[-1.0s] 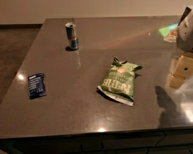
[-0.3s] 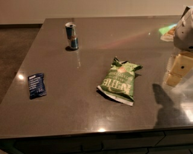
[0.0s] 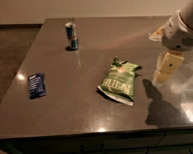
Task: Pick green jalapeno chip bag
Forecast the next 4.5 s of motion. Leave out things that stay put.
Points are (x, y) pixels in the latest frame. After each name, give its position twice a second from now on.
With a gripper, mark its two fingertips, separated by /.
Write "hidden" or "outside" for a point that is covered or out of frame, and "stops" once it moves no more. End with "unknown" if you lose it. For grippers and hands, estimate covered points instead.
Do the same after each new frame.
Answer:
green jalapeno chip bag: (120, 82) (120, 82) (120, 82) (120, 82) (120, 82) (118, 79) (113, 72) (109, 61) (106, 49) (105, 41)
robot gripper: (150, 38)/(156, 85) (136, 42)/(145, 85) (124, 47)/(138, 87) (121, 55)/(133, 88) (118, 63)/(128, 89) (115, 68)/(123, 86) (114, 66)/(117, 76) (113, 56)/(115, 65) (111, 45)/(113, 54) (110, 37)/(112, 46)

